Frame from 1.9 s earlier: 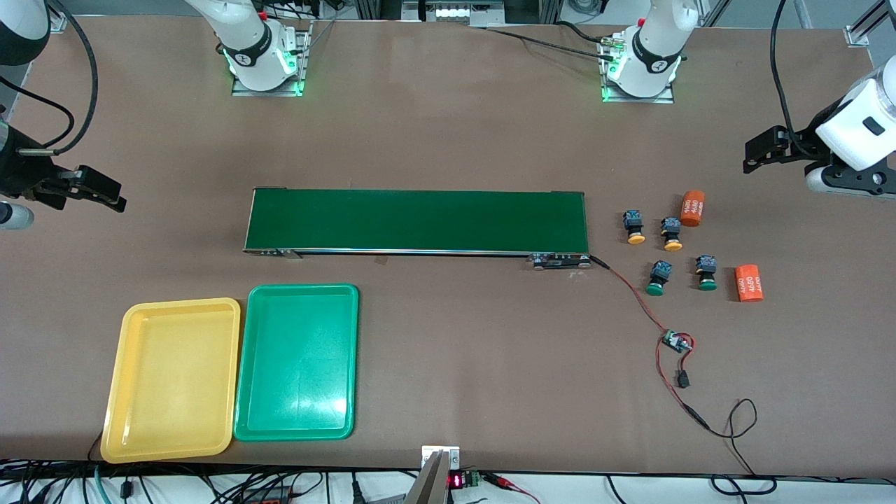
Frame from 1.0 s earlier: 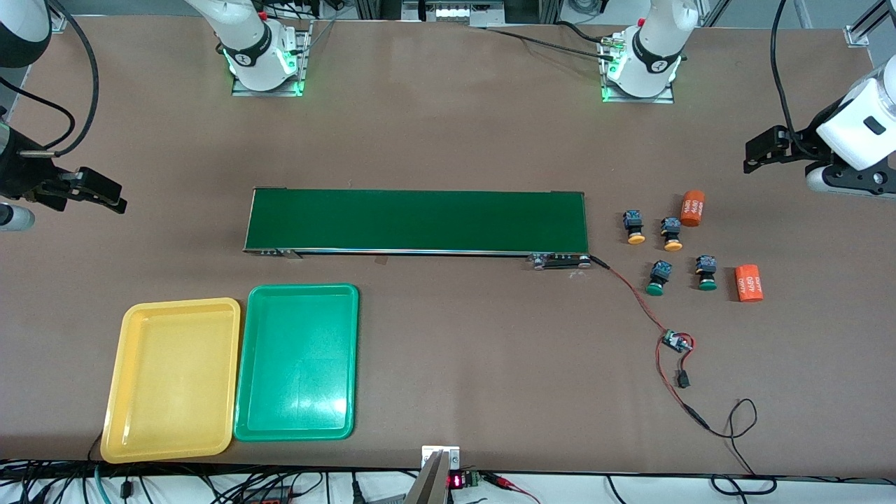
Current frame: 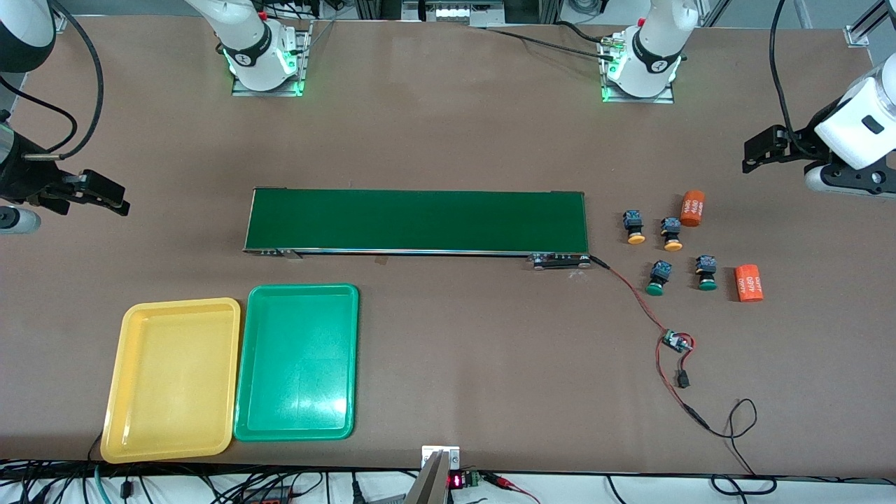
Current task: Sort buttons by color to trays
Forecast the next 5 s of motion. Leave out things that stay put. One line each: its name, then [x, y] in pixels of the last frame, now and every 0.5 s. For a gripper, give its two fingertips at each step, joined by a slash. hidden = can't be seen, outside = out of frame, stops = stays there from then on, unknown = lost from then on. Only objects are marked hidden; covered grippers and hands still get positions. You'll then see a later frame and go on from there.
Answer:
orange cylinder: [692, 209] [692, 209] [692, 209] [692, 209] [692, 209] [692, 209] [693, 210] hidden [559, 221] [546, 218] [540, 217]
robot's left gripper: [746, 168]/[802, 174] [735, 173]/[787, 177] [732, 183]/[781, 186] [710, 206]/[751, 212] [683, 207]/[718, 218] [681, 210]/[705, 218] [685, 207]/[702, 214] [692, 199]/[708, 212] [583, 201]/[591, 221] [552, 212]/[551, 231] [551, 205]/[549, 234]

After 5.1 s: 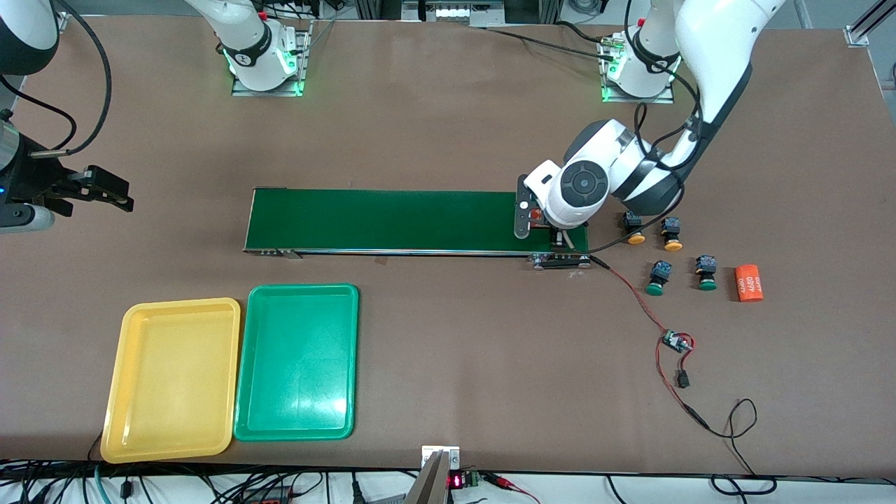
orange cylinder: [540, 217] [537, 217] [528, 217] [521, 217] [513, 217] [505, 217] [496, 217] [488, 217] [480, 217] [472, 217] [463, 217]
green push button: [658, 277] [658, 277] [658, 277] [658, 277] [658, 277] [658, 277] [658, 277] [658, 277] [659, 280] [643, 276] [600, 254]
robot's left gripper: [555, 203]/[553, 238] [573, 199]/[578, 238] [572, 203]/[585, 242] [578, 218]/[604, 252] [622, 246]/[661, 267] [654, 266]/[696, 273] [648, 270]/[686, 278] [641, 262]/[674, 278] [650, 266]/[667, 274] [647, 269]/[662, 277] [600, 236]/[614, 247]
robot's right gripper: [73, 211]/[129, 207] [73, 210]/[129, 206] [74, 210]/[129, 206] [74, 210]/[129, 206] [74, 210]/[129, 206] [74, 210]/[129, 206] [74, 209]/[129, 205] [74, 209]/[130, 205] [77, 209]/[132, 205] [84, 210]/[139, 204] [106, 207]/[157, 202]

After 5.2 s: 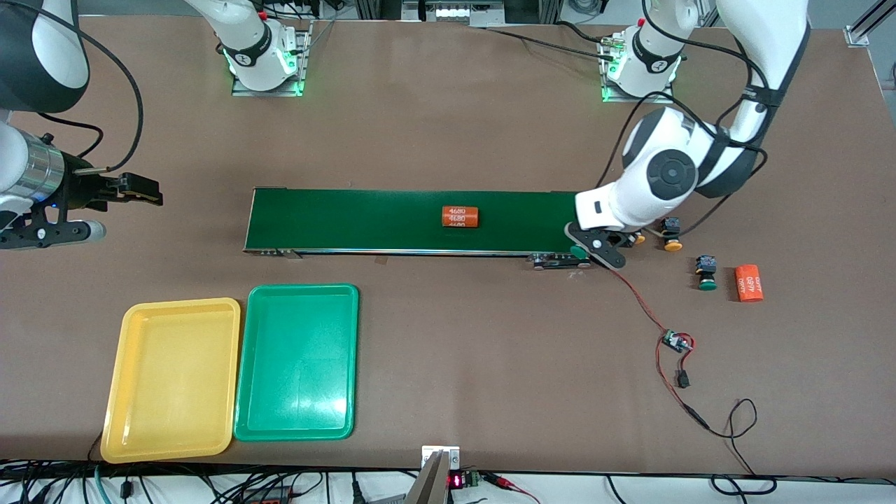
orange cylinder: [459, 217] [451, 216] [443, 216] [435, 216] [427, 216] [419, 216] [410, 216] [402, 216] [393, 216] [384, 216] [376, 216]
green push button: [581, 244] hidden hidden [505, 218] [496, 218] [488, 218] [480, 218] [472, 218] [463, 218] [454, 218] [446, 218]
robot's left gripper: [583, 227]/[597, 237] [522, 209]/[538, 212] [508, 212]/[538, 215] [601, 244]/[639, 242] [696, 260]/[735, 258] [693, 273]/[730, 275] [684, 262]/[718, 265] [693, 263]/[709, 265] [643, 239]/[659, 246] [552, 213]/[567, 218] [531, 208]/[555, 216]
robot's right gripper: [108, 206]/[159, 201] [110, 204]/[160, 199] [118, 204]/[168, 199] [148, 202]/[197, 196] [155, 194]/[203, 188] [162, 193]/[210, 186] [169, 193]/[216, 185] [168, 193]/[215, 185] [181, 194]/[227, 186] [247, 192]/[292, 191] [286, 193]/[329, 192]

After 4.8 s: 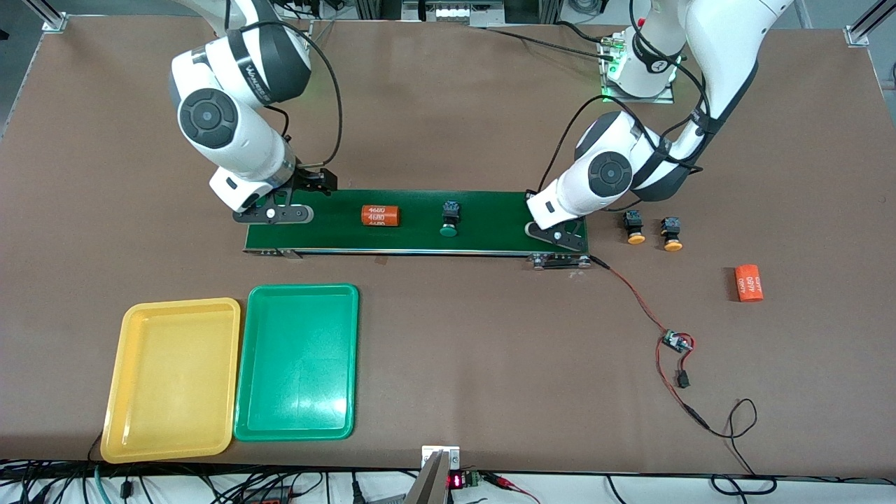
orange cylinder: [379, 216] [371, 216] [364, 216] [357, 215] [347, 214] [340, 214] hidden hidden [315, 214] [307, 214] [298, 214]
green push button: [449, 218] [441, 218] [434, 218] [425, 218] [417, 218] [410, 218] hidden hidden [295, 308] hidden hidden
green push button: hidden [533, 221] [526, 221] [518, 221] [510, 221] [502, 221] [493, 221] [484, 221] [476, 221] [468, 221] [458, 221]
orange cylinder: [749, 283] [749, 283] [749, 283] [749, 283] [749, 283] [746, 282] [733, 280] [705, 275] [613, 259] [547, 233] [526, 223]
robot's left gripper: [534, 209]/[550, 214] [541, 213]/[578, 223] [654, 248]/[695, 248] [737, 277]/[781, 281] [731, 281]/[771, 286] [729, 276]/[756, 279] [734, 269]/[753, 271] [696, 265]/[716, 271] [614, 238]/[631, 250] [545, 213]/[555, 229] [533, 214]/[537, 232]
robot's right gripper: [282, 192]/[325, 191] [293, 198]/[336, 198] [346, 192]/[387, 191] [368, 190]/[407, 192] [381, 196]/[419, 199] [386, 212]/[422, 215] [396, 220]/[412, 222] [364, 253]/[382, 253] [291, 305]/[311, 302] [258, 338]/[277, 335] [253, 343]/[273, 341]

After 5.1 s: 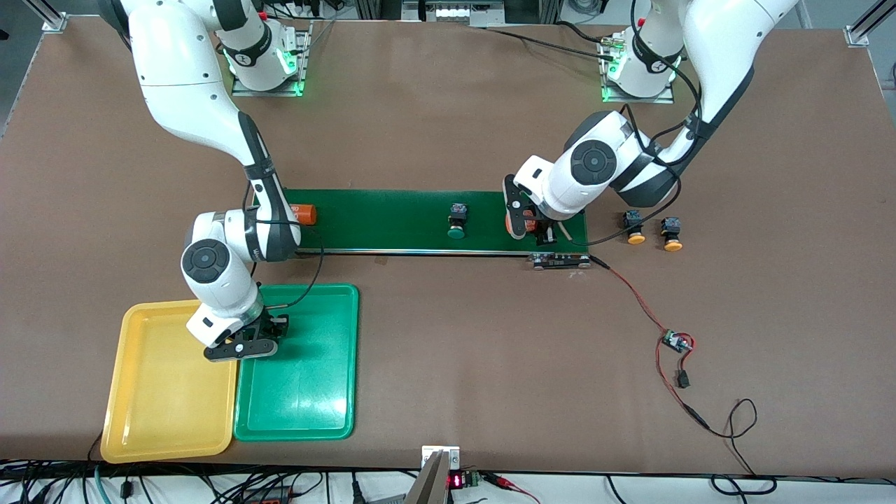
orange cylinder: [297, 214] [289, 214] hidden [270, 213] [261, 212] [254, 210] [247, 210] [239, 213] [234, 216] hidden hidden
green push button: [456, 221] [448, 220] [440, 220] [432, 220] [423, 220] [415, 220] hidden hidden hidden hidden hidden
orange cylinder: [524, 221] [518, 217] [510, 217] [502, 216] [494, 216] [485, 216] [477, 216] [468, 216] [460, 216] [452, 216] [444, 216]
yellow push button: [634, 227] [634, 227] hidden [634, 227] [634, 227] [634, 227] hidden hidden hidden [535, 221] [530, 221]
robot's left gripper: [530, 214]/[534, 232] [541, 211]/[549, 247] [613, 239]/[638, 273] [650, 222]/[684, 239] [624, 215]/[658, 219] [616, 217]/[637, 218] [623, 216]/[639, 217] [560, 206]/[577, 208] [538, 205]/[562, 209] [577, 214]/[616, 215] [665, 234]/[706, 233]
robot's right gripper: [253, 343]/[275, 340] [250, 342]/[290, 337] [270, 319]/[309, 318] [317, 250]/[356, 252] [368, 215]/[406, 218] [381, 215]/[418, 218] [381, 216]/[418, 219] [388, 222]/[411, 223] [379, 244]/[396, 245] [322, 295]/[340, 294] [293, 334]/[311, 333]

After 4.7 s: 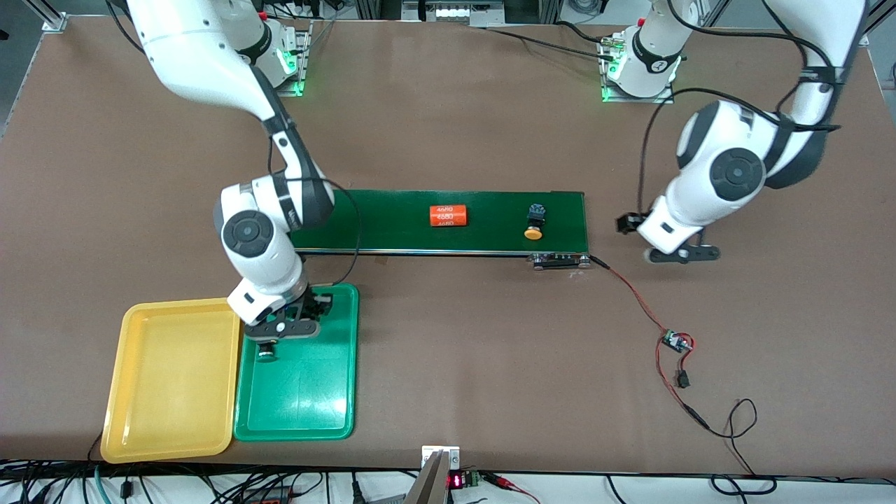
orange cylinder: [448, 216] [439, 216] [431, 216] [423, 216] [415, 215] [407, 215] [399, 214] [391, 214] [382, 214] [374, 214] [367, 214]
yellow push button: [535, 221] [526, 221] [518, 221] [510, 221] [502, 221] [495, 221] [487, 221] [478, 221] [469, 221] [461, 221] [453, 221]
yellow push button: hidden [671, 234] [671, 234] [671, 234] hidden hidden [563, 221] [555, 221] [547, 221] [538, 221] [530, 221]
robot's left gripper: [627, 230]/[668, 228] [677, 232]/[716, 237] [656, 222]/[691, 229] [660, 223]/[676, 225] [652, 223]/[668, 226] [580, 200]/[596, 204] [554, 206]/[569, 210] [577, 196]/[616, 207] [681, 195]/[731, 203] [742, 185]/[799, 189] [754, 173]/[810, 175]
robot's right gripper: [298, 318]/[316, 318] [298, 336]/[316, 335] [287, 335]/[326, 333] [284, 324]/[324, 322] [301, 252]/[343, 254] [309, 211]/[351, 213] [318, 207]/[359, 211] [330, 214]/[370, 216] [330, 214]/[371, 216] [331, 214]/[371, 217] [342, 212]/[382, 215]

